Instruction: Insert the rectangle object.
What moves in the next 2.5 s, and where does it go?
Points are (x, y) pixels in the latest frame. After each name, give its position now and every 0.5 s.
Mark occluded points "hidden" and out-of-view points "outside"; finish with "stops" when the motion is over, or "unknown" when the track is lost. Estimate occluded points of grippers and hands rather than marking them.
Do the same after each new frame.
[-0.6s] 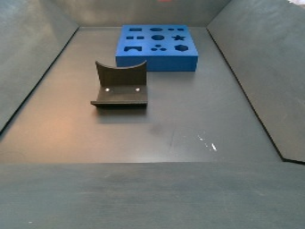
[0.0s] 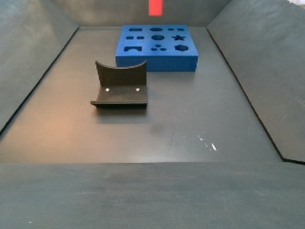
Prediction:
red rectangular peg: (155, 7) (146, 10) (139, 11) (134, 13) (134, 15) (137, 15)

